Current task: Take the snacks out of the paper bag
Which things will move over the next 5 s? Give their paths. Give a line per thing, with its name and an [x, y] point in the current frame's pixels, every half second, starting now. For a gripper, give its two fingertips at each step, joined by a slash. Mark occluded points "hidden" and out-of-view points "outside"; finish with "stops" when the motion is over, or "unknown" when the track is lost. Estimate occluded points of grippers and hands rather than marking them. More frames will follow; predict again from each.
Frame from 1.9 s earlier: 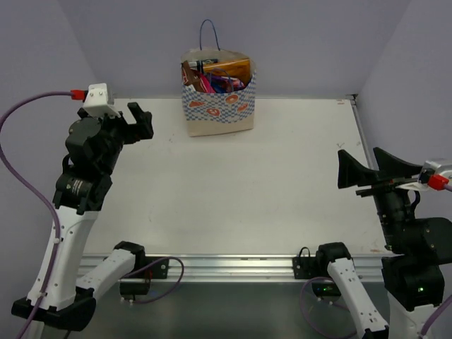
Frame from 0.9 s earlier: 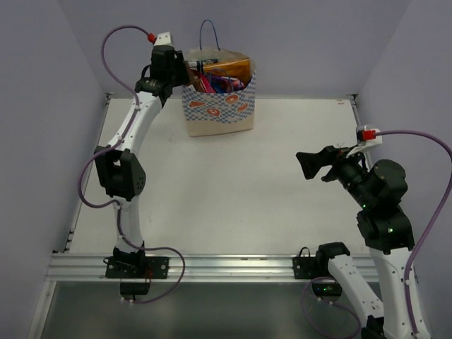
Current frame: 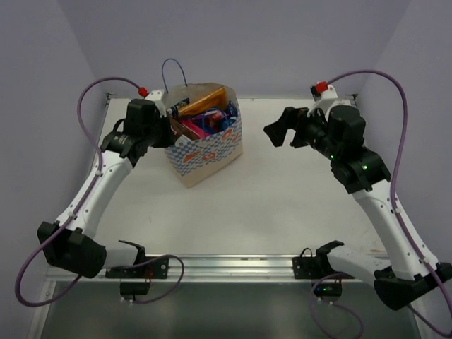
checkered paper bag: [203, 134] [199, 148] [199, 155] [217, 153] [246, 152] [252, 151] [255, 151] [266, 151] stops
purple snack packet: [208, 119] [204, 135] [205, 141] [222, 141] [251, 138] [259, 138] [259, 135] [232, 123] [189, 145] [174, 157] [174, 159]
orange chip bag: [203, 106] [200, 120] [202, 127] [221, 127] [249, 124] [257, 123] [261, 123] [269, 125] stops
blue Kettle chip bag: [179, 109] [173, 123] [173, 130] [183, 129] hidden hidden hidden hidden [239, 140] [239, 139] hidden
small blue Burts chip bag: [212, 126] [209, 144] [210, 151] [228, 151] [258, 153] [266, 154] [268, 155] [277, 155] stops
pink-red chip bag: [194, 129] [189, 147] [189, 154] [209, 156] [246, 164] [253, 166] [254, 165] [261, 163] [262, 163] stops
brown and white Chuba chip bag: [182, 133] [178, 151] [178, 158] [193, 159] [226, 172] [235, 174] [237, 174] [243, 167] [247, 171] [248, 174] [247, 175]
blue and white chip bag: [228, 117] [227, 134] [228, 139] [247, 139] [272, 141] [279, 143] [283, 143] [295, 143] stops
robot's left gripper: [175, 137]/[175, 137] [160, 162]/[168, 163] [147, 153]/[169, 154] [163, 131]/[184, 136] [230, 136]/[244, 150] [248, 139]/[259, 149] [254, 143]/[254, 143] [202, 116]/[202, 116] [169, 147]/[169, 147] [186, 126]/[210, 135] [250, 130]/[269, 147]
robot's right gripper: [266, 128]/[290, 124] [224, 115]/[248, 112] [237, 126]/[240, 126] [261, 120]/[262, 120] [285, 105]/[286, 105] [288, 106]/[289, 106] [292, 109]/[293, 109] [312, 115]/[313, 115] [313, 111]/[313, 111] [307, 111]/[307, 111] [303, 111]/[304, 111]

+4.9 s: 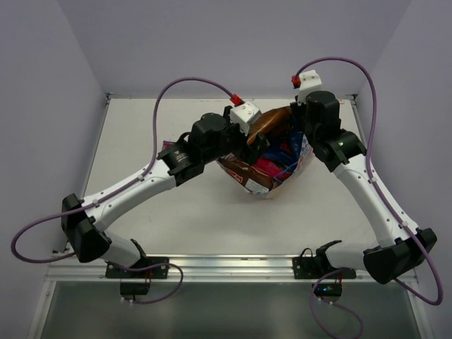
orange chip bag: [269, 127] [271, 128] [259, 129] [176, 120] [166, 121] [155, 119] [144, 128] stops
brown and white Chuba chip bag: [247, 175] [248, 177] [258, 189] [260, 188] [262, 187] [263, 186] [259, 190] [259, 190] [259, 190] [258, 188] [258, 186]
robot's left gripper: [247, 129]/[267, 147] [265, 125]/[270, 130] [252, 122]/[252, 122] [148, 82]/[148, 82] [155, 104]/[155, 104] [143, 103]/[170, 104] [231, 122]/[255, 131] [231, 147]/[255, 153] [218, 131]/[246, 140] [226, 152]/[250, 161] [232, 150]/[245, 154]

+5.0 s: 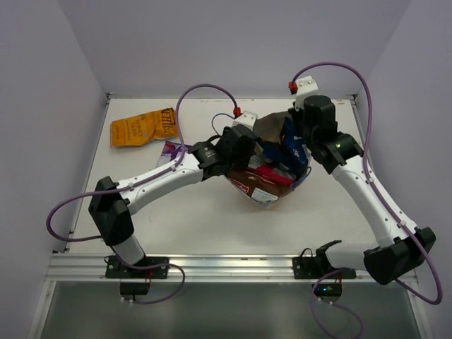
blue Kettle chip bag: hidden [226, 120] [205, 150] [195, 181] [207, 187] [208, 189] [209, 189] stops
small blue Burts chip bag: [275, 153] [278, 153] [279, 153] [280, 153] [280, 154] [282, 154] [282, 153] [280, 132] [214, 108] [198, 107] [209, 125]
brown and white Chuba chip bag: [258, 186] [258, 184] [258, 184] [259, 183] [259, 183] [259, 184] [260, 184] [260, 183] [261, 181] [262, 177] [258, 182]
blue and white chip bag: [293, 148] [296, 149] [298, 150] [299, 150] [299, 150] [299, 150] [300, 150] [301, 152] [302, 152] [303, 152] [298, 149]
robot's left gripper: [232, 150]/[245, 154] [244, 126]/[244, 126] [186, 140]/[186, 140] [184, 162]/[205, 170] [239, 120]/[262, 135] [264, 149]/[285, 157] [278, 158]/[279, 158] [270, 128]/[270, 128] [175, 82]/[175, 82] [193, 104]/[193, 104] [187, 109]/[210, 111]
robot's right gripper: [302, 117]/[303, 117] [306, 118]/[306, 118] [313, 118]/[314, 118] [313, 119]/[314, 119] [312, 119]/[313, 119] [312, 118]/[312, 118] [311, 118]/[311, 118] [315, 119]/[315, 119] [320, 119]/[321, 119] [319, 121]/[320, 120] [317, 119]/[317, 119]

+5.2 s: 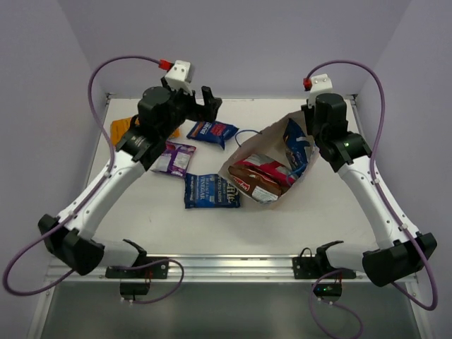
pink-red chip bag: [268, 169] [271, 170] [272, 172] [272, 173] [270, 171] [270, 171] [271, 173] [272, 172] [248, 152] [179, 108] [128, 174]
blue and white chip bag: [297, 148] [297, 148] [299, 149] [300, 150] [299, 150] [300, 150] [301, 150] [302, 152] [301, 156] [298, 165] [297, 166]
robot's left gripper: [195, 94]/[221, 101] [257, 145]/[267, 169] [270, 155]/[275, 178] [265, 136]/[274, 163] [250, 116]/[265, 145] [234, 98]/[255, 127] [281, 152]/[284, 178] [284, 174]/[284, 174] [271, 119]/[271, 119] [155, 74]/[155, 74] [116, 157]/[117, 157]

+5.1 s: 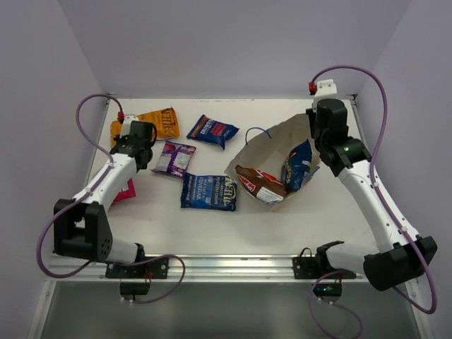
checkered paper bag: [274, 162] [274, 161] [274, 162] [274, 162] [275, 162] [275, 162] [279, 161] [283, 160] stops
brown and white Chuba chip bag: [261, 186] [260, 186] [260, 187] [261, 188] [263, 188] [263, 188] [265, 166] [239, 114] [215, 80] [251, 117] [251, 124]
blue and white chip bag: [297, 166] [296, 166] [295, 166] [296, 166] [297, 167] [297, 166] [299, 169] [299, 174] [295, 177] [292, 179] [290, 181]
robot's left gripper: [118, 160]/[120, 159] [166, 120]/[193, 125] [245, 135]/[253, 166] [272, 165]/[271, 188] [273, 176]/[270, 197] [269, 178]/[265, 199] [273, 172]/[273, 172] [201, 83]/[201, 83] [214, 68]/[214, 68] [249, 88]/[249, 88] [244, 84]/[263, 101]
robot's right gripper: [323, 120]/[323, 120] [320, 120]/[320, 120] [319, 120]/[320, 120] [319, 120]/[319, 120] [319, 121]/[320, 121] [319, 121]/[320, 121] [321, 121]/[321, 121] [325, 123]/[325, 123] [326, 127]/[327, 127] [326, 128]/[327, 128] [324, 131]/[324, 131]

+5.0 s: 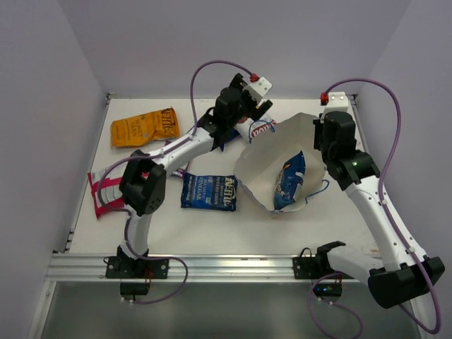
checkered paper bag: [282, 162] [282, 163] [281, 165] [281, 163] [283, 159] [288, 156] [293, 156] [298, 155] [311, 147] [324, 143] [324, 142]
blue and white chip bag: [290, 181] [287, 182] [284, 183] [281, 180] [264, 159] [222, 111] [214, 138] [227, 159] [225, 161] stops
robot's left gripper: [244, 84]/[263, 101] [247, 82]/[279, 99] [278, 154]/[302, 168] [269, 153]/[293, 164] [283, 152]/[283, 152] [183, 79]/[184, 79] [214, 121]/[214, 121] [208, 148]/[210, 148] [190, 154]/[210, 152] [169, 110]/[195, 107] [136, 109]/[167, 106]
robot's right gripper: [324, 131]/[324, 131] [324, 127]/[324, 127] [325, 124]/[326, 124] [325, 124]/[326, 124] [327, 125]/[328, 125] [339, 128]/[340, 128] [345, 130]/[346, 130] [347, 132]/[348, 132] [365, 127]/[366, 127] [376, 137]/[383, 142] [388, 110]/[414, 132]

